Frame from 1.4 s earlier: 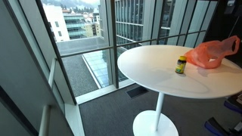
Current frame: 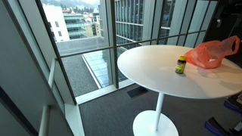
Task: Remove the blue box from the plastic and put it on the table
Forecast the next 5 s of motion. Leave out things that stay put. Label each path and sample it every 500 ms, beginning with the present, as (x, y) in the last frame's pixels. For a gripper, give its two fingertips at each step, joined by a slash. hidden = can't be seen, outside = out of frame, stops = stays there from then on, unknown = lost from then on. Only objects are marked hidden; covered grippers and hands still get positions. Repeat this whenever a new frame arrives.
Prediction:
gripper: (237, 27)/(220, 28) (236, 28)/(219, 28) (231, 37)/(215, 38) (229, 46)/(214, 47) (227, 51)/(213, 52) (222, 53)/(209, 54) (219, 55)/(206, 56) (216, 53)/(204, 54) (214, 49)/(201, 49) (217, 51)/(204, 51) (220, 54)/(206, 55)

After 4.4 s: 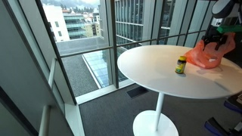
blue and white box: (210, 61) (210, 61) (210, 61) (210, 61) (210, 61) (210, 61) (210, 61) (210, 59) (211, 56) (213, 53) (216, 51)
gripper: (216, 50)/(203, 50) (219, 54)/(206, 54) (220, 57)/(207, 57) (222, 58)/(208, 59) (223, 59)/(208, 60) (221, 60)/(207, 60) (219, 60)/(205, 60) (215, 61)/(207, 62) (213, 57)/(207, 57) (217, 52)/(210, 53) (221, 51)/(214, 51)

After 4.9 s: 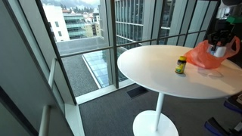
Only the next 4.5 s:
blue and white box: (216, 51) (217, 52) (216, 52) (208, 58) (201, 62) (195, 65) (194, 68) stops
gripper: (221, 50)/(214, 51) (219, 52)/(213, 53) (220, 52)/(214, 53) (214, 56)/(208, 58) (204, 60)/(199, 62) (198, 64)/(193, 66) (199, 65)/(191, 68) (203, 60)/(192, 63) (211, 50)/(200, 53) (214, 46)/(203, 49)

